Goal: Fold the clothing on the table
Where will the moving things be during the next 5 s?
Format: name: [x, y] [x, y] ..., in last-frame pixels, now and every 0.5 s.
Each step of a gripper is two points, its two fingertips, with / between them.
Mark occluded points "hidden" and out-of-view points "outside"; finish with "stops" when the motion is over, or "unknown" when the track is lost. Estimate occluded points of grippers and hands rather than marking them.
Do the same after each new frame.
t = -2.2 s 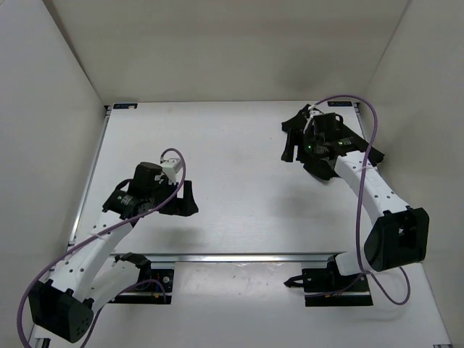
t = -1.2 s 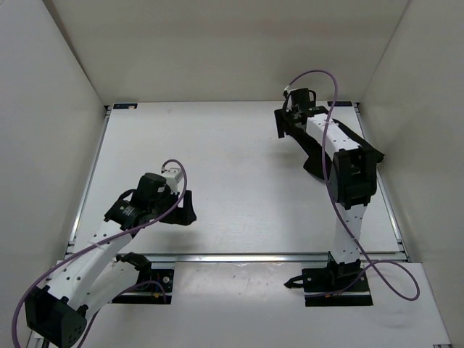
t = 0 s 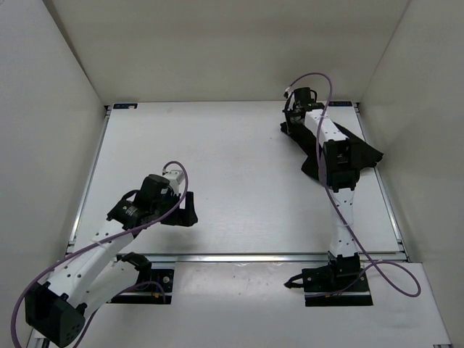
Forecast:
black pleated skirt: [330, 146] [282, 173] [276, 176] [268, 175] [259, 172] [261, 171] [243, 145] [225, 146] [231, 146] [243, 178] [246, 188]
robot's left gripper: [175, 217]/[198, 219] [179, 213]/[196, 215] [211, 218]/[221, 218] [233, 211]/[245, 210] [212, 209]/[225, 206] [233, 208]/[233, 208] [192, 127]/[192, 127] [181, 122]/[181, 122] [183, 98]/[183, 98] [177, 208]/[193, 208] [177, 215]/[193, 213]
robot's right gripper: [288, 132]/[288, 132] [259, 164]/[259, 164] [273, 164]/[273, 164] [242, 149]/[242, 149] [240, 145]/[240, 145] [243, 148]/[243, 148] [277, 115]/[277, 115] [274, 118]/[274, 118] [273, 80]/[273, 80] [280, 197]/[287, 197] [283, 215]/[294, 219]

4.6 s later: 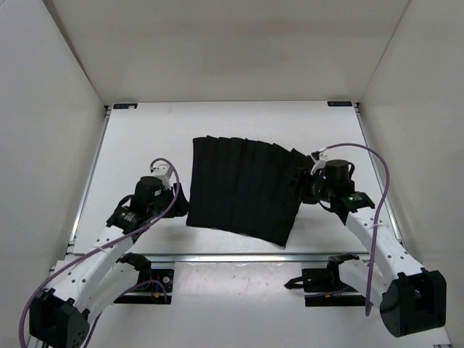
black pleated skirt: [246, 188] [246, 188] [248, 188] [243, 188] [237, 188] [236, 186] [239, 197] [242, 192] [244, 179] [244, 179] [260, 172]
robot's left gripper: [175, 206]/[191, 206] [177, 216]/[193, 215] [189, 220]/[197, 219] [189, 224]/[189, 224] [190, 232]/[190, 232] [189, 221]/[189, 221] [186, 238]/[186, 238] [181, 163]/[188, 159] [177, 179]/[189, 172] [188, 212]/[201, 204] [209, 194]/[209, 194]
robot's right gripper: [281, 194]/[290, 195] [284, 221]/[295, 226] [282, 236]/[289, 240] [283, 231]/[283, 231] [279, 226]/[287, 229] [280, 217]/[281, 217] [286, 249]/[286, 249] [286, 155]/[294, 160] [294, 179]/[303, 186] [294, 183]/[301, 192] [310, 184]/[310, 184]

